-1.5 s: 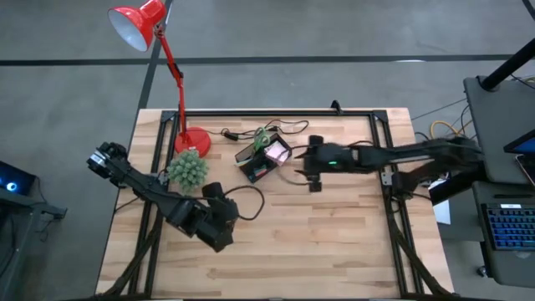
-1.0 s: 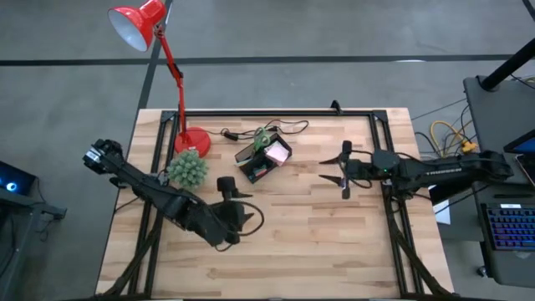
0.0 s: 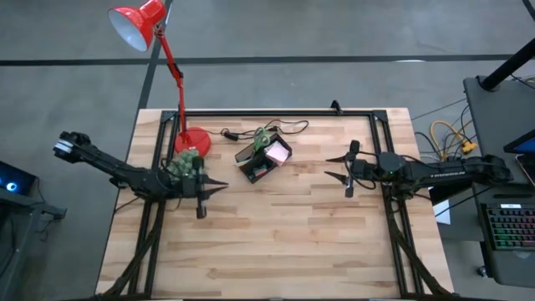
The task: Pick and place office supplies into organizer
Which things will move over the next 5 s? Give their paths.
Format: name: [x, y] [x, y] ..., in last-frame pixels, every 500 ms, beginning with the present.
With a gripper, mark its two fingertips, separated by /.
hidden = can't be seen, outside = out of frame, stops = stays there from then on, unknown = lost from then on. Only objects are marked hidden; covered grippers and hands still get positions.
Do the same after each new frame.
robot's left gripper: [228, 184]/[228, 185] [217, 170]/[217, 170] [208, 174]/[208, 174] stops
robot's right gripper: [324, 171]/[325, 161] [324, 171]/[325, 161] [324, 170]/[325, 162] [317, 174]/[318, 166] [293, 167]/[294, 159] [282, 165]/[282, 158] [282, 162]/[282, 155] stops

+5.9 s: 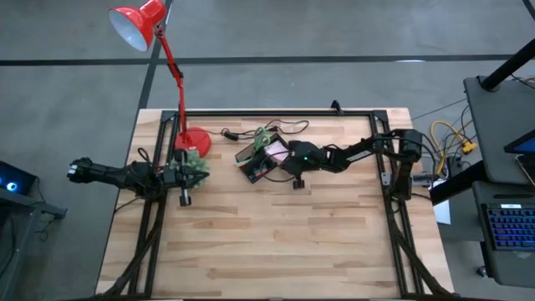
robot's right gripper: [279, 168]/[279, 168] [279, 158]/[279, 158] [284, 169]/[284, 169] [321, 168]/[321, 168] [335, 168]/[335, 168] stops

